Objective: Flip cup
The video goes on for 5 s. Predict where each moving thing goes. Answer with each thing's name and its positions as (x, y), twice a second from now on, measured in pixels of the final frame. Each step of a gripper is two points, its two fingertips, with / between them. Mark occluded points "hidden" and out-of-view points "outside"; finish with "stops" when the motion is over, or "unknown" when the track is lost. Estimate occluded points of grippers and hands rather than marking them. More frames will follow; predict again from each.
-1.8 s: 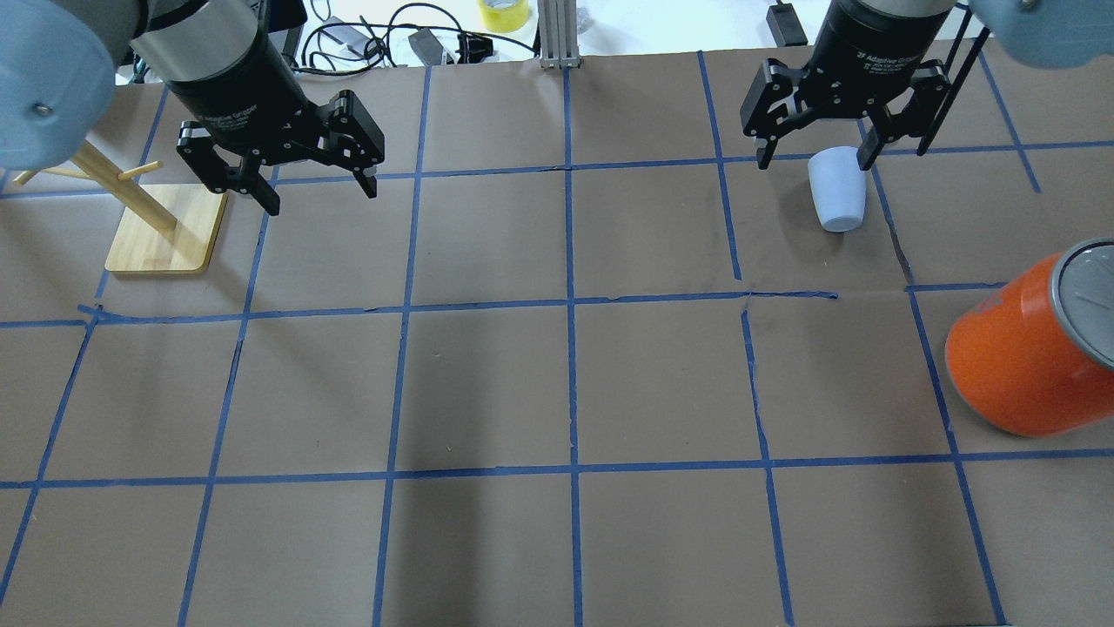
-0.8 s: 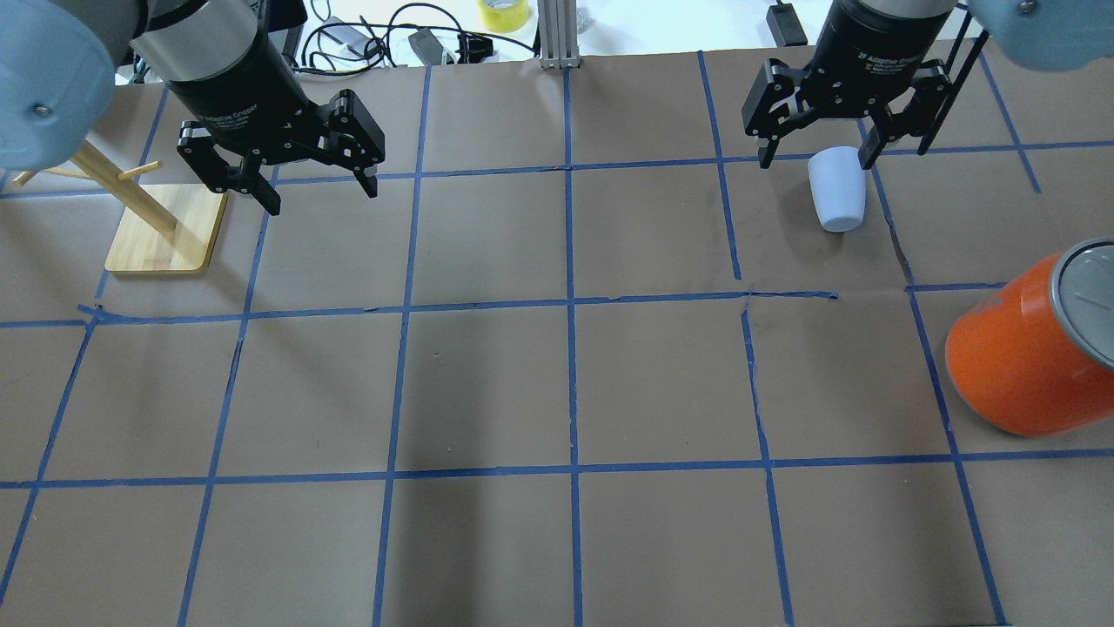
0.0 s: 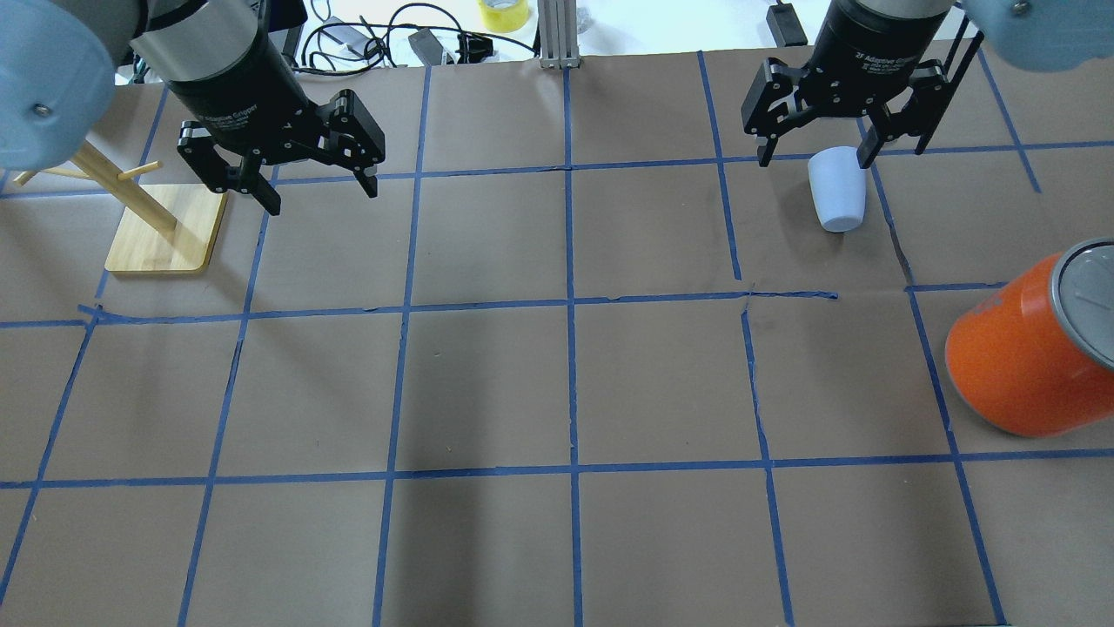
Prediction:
pale blue cup: (837, 188) (837, 188) (837, 188) (837, 188) (837, 188) (837, 188) (826, 180) (759, 176) (619, 196) (517, 228) (493, 262)
robot's right gripper: (766, 160)/(858, 162) (788, 151)/(880, 156) (836, 136)/(912, 138) (820, 150)/(884, 147) (818, 170)/(879, 165) (809, 187)/(868, 183) (812, 188)/(861, 185) (734, 163)/(783, 151) (591, 195)/(627, 160) (518, 253)/(529, 206) (490, 286)/(492, 237)

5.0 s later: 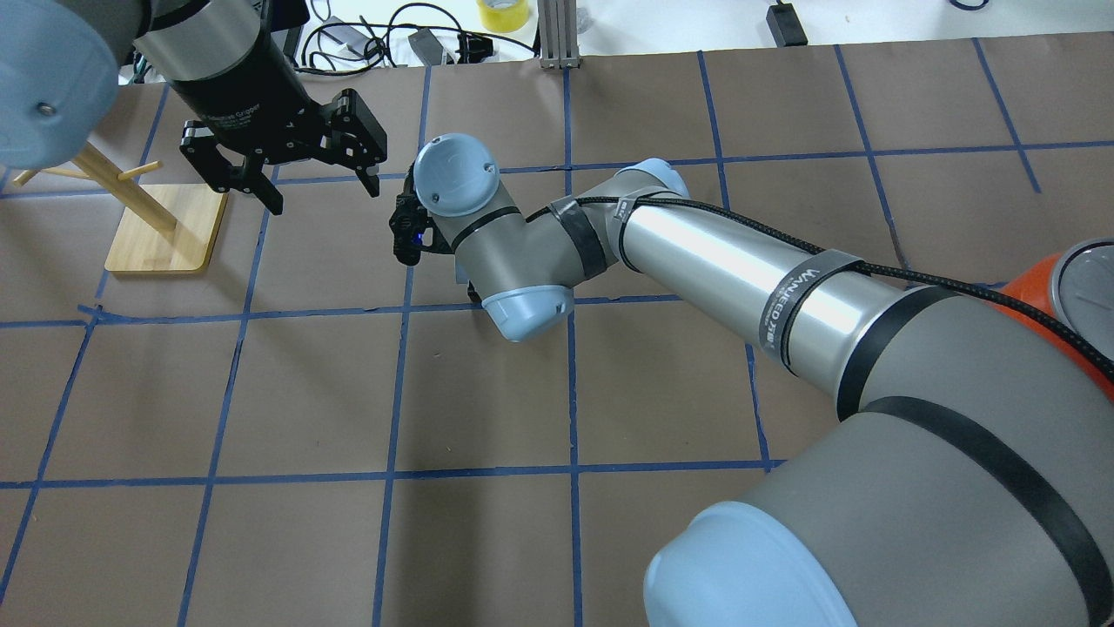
robot's right gripper: (491, 285)/(492, 237) (496, 307)/(497, 260) (495, 309)/(495, 262) (494, 307)/(493, 260) (493, 307)/(492, 260) (487, 300)/(487, 242) (488, 282)/(493, 222) (545, 243)/(578, 189) (673, 174)/(738, 159) (748, 154)/(829, 156) (781, 158)/(866, 158)

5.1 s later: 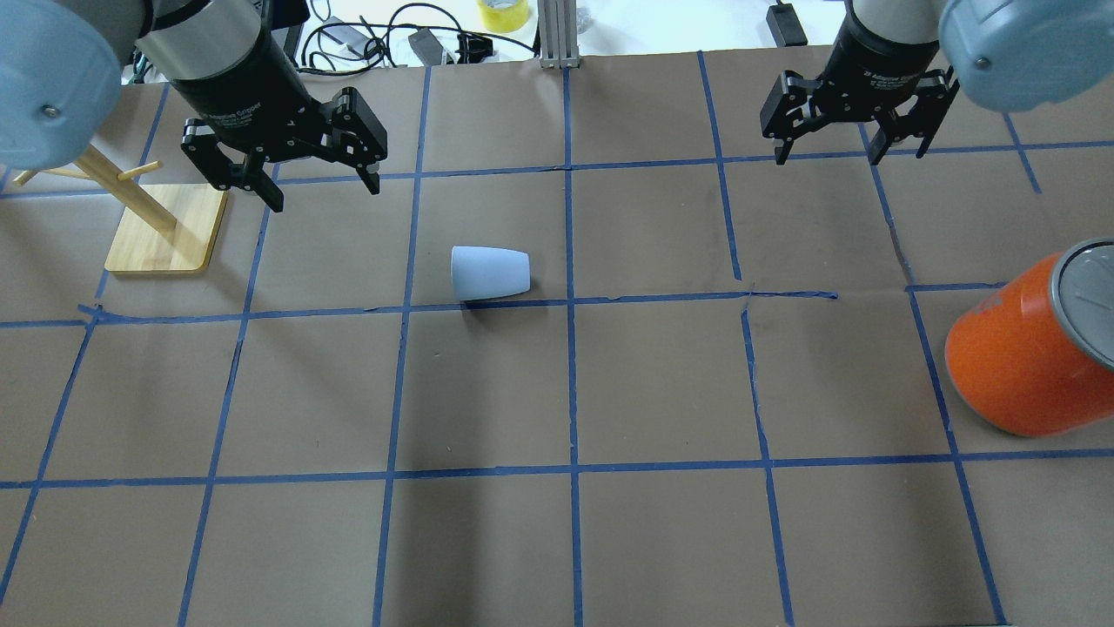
pale blue cup: (491, 273) (491, 273) (491, 273) (491, 273) (491, 273) (491, 273) (491, 273) (490, 271) (481, 243) (473, 214) (391, 195)
robot's left gripper: (286, 205)/(373, 187) (286, 206)/(373, 188) (287, 207)/(374, 189) (312, 195)/(392, 178) (367, 207)/(434, 192) (405, 258)/(459, 241) (432, 263)/(481, 243) (459, 263)/(499, 242) (491, 252)/(506, 241) (485, 200)/(487, 197) (404, 174)/(407, 173)

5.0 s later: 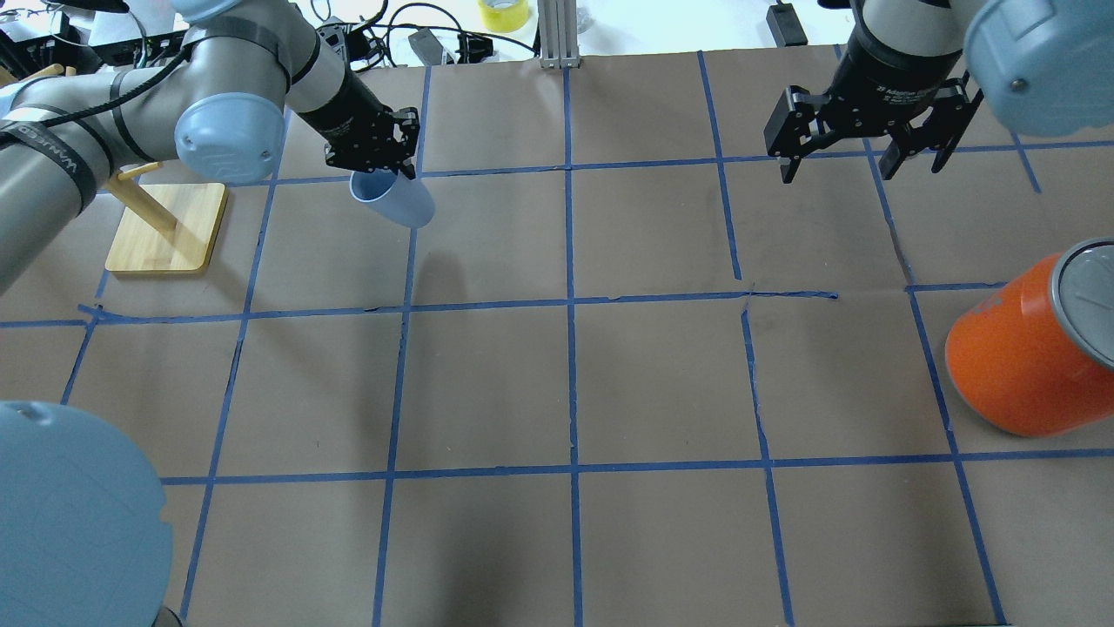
pale blue cup: (393, 195) (340, 192) (317, 197) (305, 202) (302, 208) (307, 212) stops
robot's left gripper: (407, 174)/(410, 173) (357, 175)/(360, 175) (338, 183)/(341, 183) (322, 186)/(326, 185) (321, 193)/(324, 192) (325, 197)/(329, 197) (303, 187)/(345, 181) (274, 174)/(341, 162) (244, 172)/(321, 157) (250, 214)/(337, 205) (258, 223)/(349, 222)

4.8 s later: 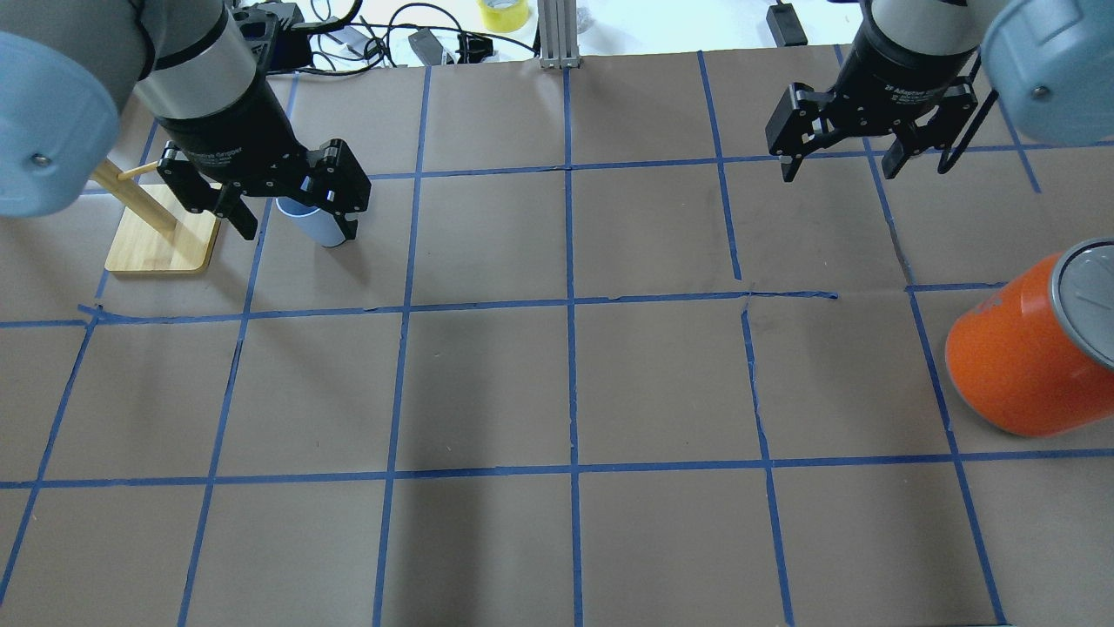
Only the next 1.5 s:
robot's left gripper: (258, 232)/(349, 230) (266, 180)/(355, 175) (284, 185)/(370, 174) (268, 199)/(356, 188)

